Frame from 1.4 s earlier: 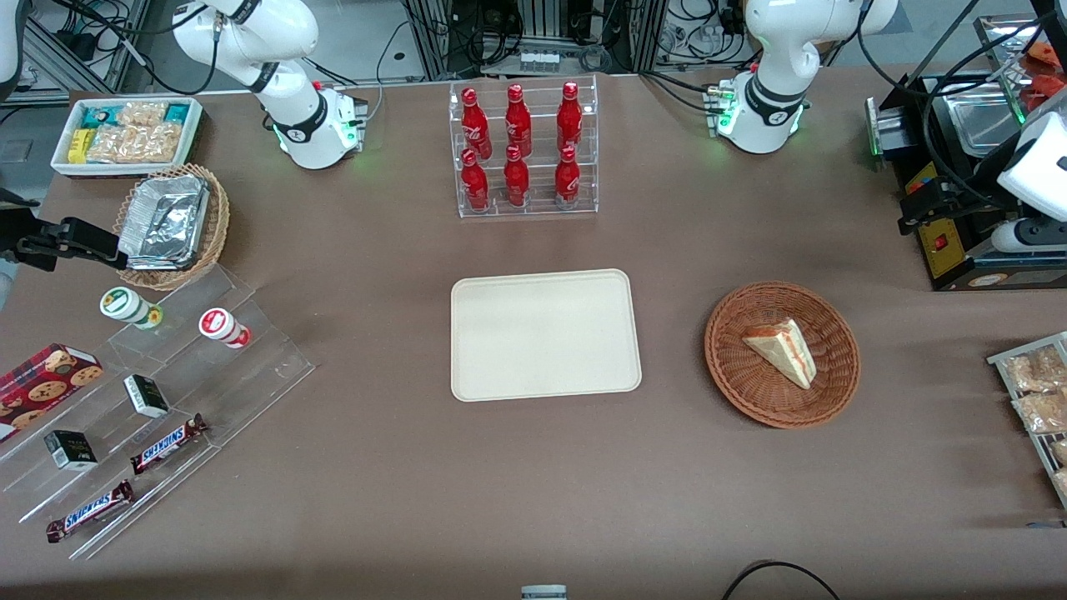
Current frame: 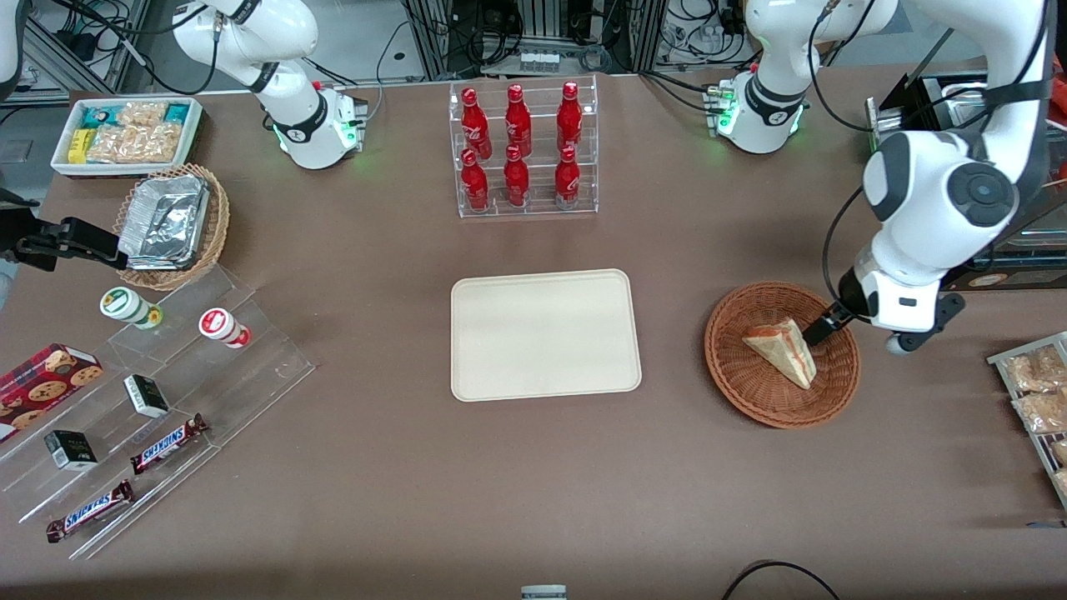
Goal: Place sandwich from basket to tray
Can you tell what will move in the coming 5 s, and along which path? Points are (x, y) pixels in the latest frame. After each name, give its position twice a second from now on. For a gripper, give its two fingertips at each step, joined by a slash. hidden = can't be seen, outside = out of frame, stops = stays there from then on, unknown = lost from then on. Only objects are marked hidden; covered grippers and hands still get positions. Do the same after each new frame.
triangular sandwich: (785, 350) (785, 350) (785, 350) (785, 350) (795, 353) (774, 330) (653, 318) (567, 328) (541, 333) stops
gripper: (810, 340)/(846, 311) (787, 339)/(818, 311) (774, 347)/(803, 321) (769, 352)/(792, 331) (786, 347)/(796, 337) (770, 313)/(779, 308) (642, 289)/(652, 287) (555, 300)/(564, 299) (539, 315)/(548, 315) (533, 319)/(542, 319) (519, 320)/(552, 320)

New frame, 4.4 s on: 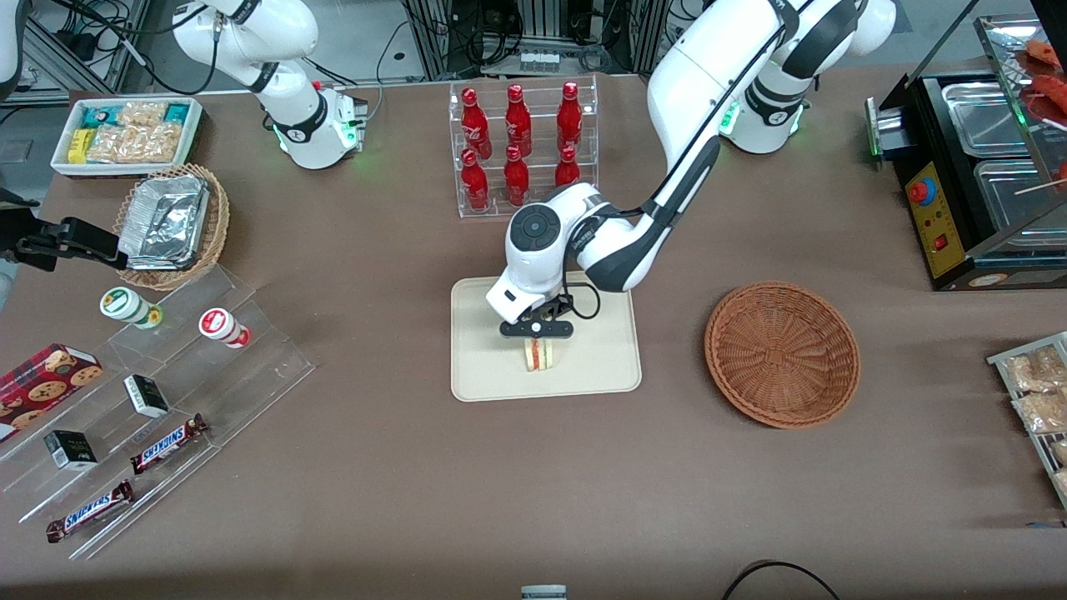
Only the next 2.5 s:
gripper: (534, 320)/(542, 320) (521, 320)/(550, 320) (545, 312)/(597, 305) (690, 269)/(751, 253) (853, 222)/(925, 214) (907, 224)/(978, 222)

